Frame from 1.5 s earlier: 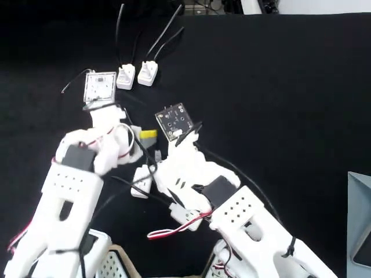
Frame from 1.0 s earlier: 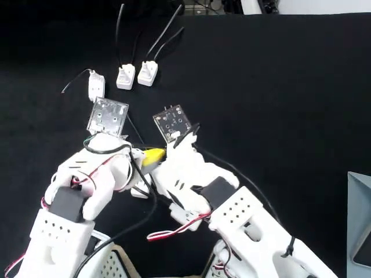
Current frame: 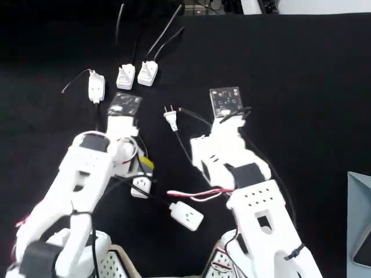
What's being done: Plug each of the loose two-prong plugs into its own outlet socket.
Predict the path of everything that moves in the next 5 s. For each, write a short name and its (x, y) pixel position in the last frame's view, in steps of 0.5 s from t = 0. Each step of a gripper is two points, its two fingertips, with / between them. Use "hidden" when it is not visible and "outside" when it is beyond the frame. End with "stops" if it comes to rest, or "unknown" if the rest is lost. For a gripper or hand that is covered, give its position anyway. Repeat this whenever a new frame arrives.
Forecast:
white outlet socket with black cord: (142, 181) (130, 176) (118, 170) (133, 154) (145, 158) (149, 161) (152, 159) (151, 159) (146, 157) (138, 150) (138, 150)
left gripper: (126, 171)/(152, 171) (123, 167)/(143, 167) (119, 162)/(133, 162) (132, 145)/(144, 147) (136, 150)/(152, 151) (128, 157)/(146, 158) (129, 159)/(148, 166) (143, 157)/(164, 168) (138, 152)/(156, 162) (129, 144)/(150, 147) (130, 144)/(149, 151)
right gripper: (214, 139)/(223, 137) (218, 138)/(226, 137) (221, 137)/(230, 136) (221, 137)/(230, 136) (221, 137)/(230, 136) (221, 137)/(230, 136) (226, 136)/(235, 135) (235, 133)/(244, 133) stops

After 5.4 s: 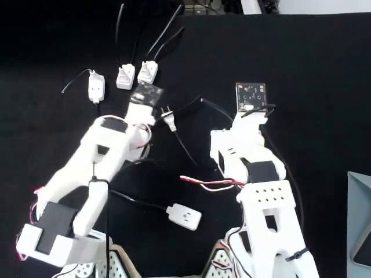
white outlet socket with black cord: (137, 149) hidden (136, 149) (138, 152) (144, 158) (149, 162) (150, 162) (150, 162) (150, 162) (150, 162) hidden
left gripper: (130, 144)/(147, 155) (132, 146)/(154, 160) (130, 147)/(156, 154) (131, 147)/(150, 156) (138, 151)/(157, 162) (141, 155)/(160, 167) (136, 151)/(158, 157) (102, 134)/(121, 135) (81, 129)/(95, 128) (65, 128)/(75, 126) (61, 127)/(71, 126)
right gripper: (235, 133)/(244, 133) (235, 133)/(244, 133) (235, 133)/(244, 133) (235, 133)/(244, 133) (235, 133)/(244, 133) (235, 134)/(243, 133) (235, 134)/(243, 133) (232, 134)/(241, 134) (199, 146)/(207, 143) (159, 161)/(165, 155) (150, 165)/(157, 159)

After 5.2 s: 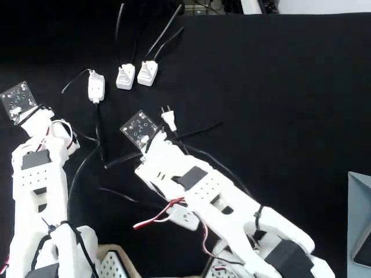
white outlet socket with black cord: hidden hidden hidden (152, 161) (152, 162) (141, 152) (132, 141) (123, 130) (118, 123) stops
white two-prong plug with black cord: hidden hidden hidden (148, 161) (147, 166) (136, 155) (128, 144) (119, 132) (114, 126) stops
left gripper: (61, 127)/(71, 126) (61, 127)/(71, 126) (61, 126)/(71, 123) (61, 123)/(79, 120) (39, 127)/(55, 122) (36, 128)/(52, 123) stops
right gripper: (151, 165)/(157, 159) (151, 166)/(157, 159) (150, 164)/(156, 158) (150, 166)/(158, 158) (151, 171)/(163, 159) (142, 162)/(157, 151) (167, 145)/(181, 136) (191, 128)/(206, 122) (205, 136)/(220, 130) (172, 165)/(187, 156) (161, 146)/(176, 137)

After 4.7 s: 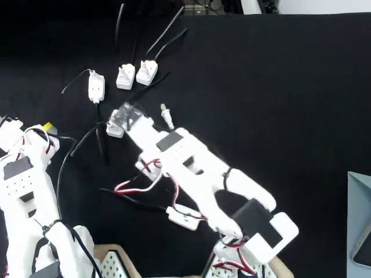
white two-prong plug with black cord: (167, 116) hidden hidden (172, 123) hidden hidden hidden (198, 177) (198, 175) (198, 174) (198, 172)
right gripper: (151, 173)/(165, 162) (168, 129)/(183, 120) (168, 127)/(180, 120) (168, 126)/(178, 120) (176, 132)/(184, 126) (190, 142)/(194, 134) (201, 154)/(203, 145) (201, 175)/(202, 166) (202, 176)/(206, 167) (203, 172)/(212, 163) (204, 169)/(217, 159)

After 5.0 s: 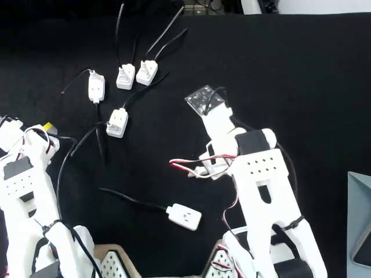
right gripper: (204, 169)/(217, 159) (206, 161)/(223, 162) (200, 164)/(216, 171) (199, 166)/(210, 177) (198, 166)/(206, 173) (198, 166)/(206, 173) (200, 165)/(209, 172) (201, 164)/(210, 171) stops

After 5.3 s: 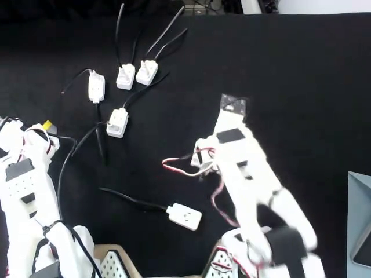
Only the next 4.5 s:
white two-prong plug with black cord: (114, 126) (115, 127) (119, 130) (122, 130) (129, 130) hidden hidden (141, 151) stops
white two-prong plug with black cord: (203, 170) (204, 139) (169, 148) (153, 164) (148, 163) (145, 141) (150, 143) (175, 155) (190, 146) (191, 148)
left gripper: (34, 127)/(49, 121) (57, 124)/(75, 121) (90, 129)/(110, 130) (104, 134)/(128, 137) (115, 141)/(137, 149) (120, 142)/(143, 156) (111, 139)/(136, 150) (78, 134)/(114, 132) (81, 133)/(118, 134) (99, 126)/(125, 124)
right gripper: (202, 165)/(211, 169) (201, 146)/(210, 144) (168, 156)/(177, 150) (152, 171)/(160, 164) (147, 166)/(155, 160) (141, 146)/(151, 141) (147, 148)/(156, 143) (173, 159)/(182, 153) (188, 151)/(197, 146) (188, 152)/(198, 148)

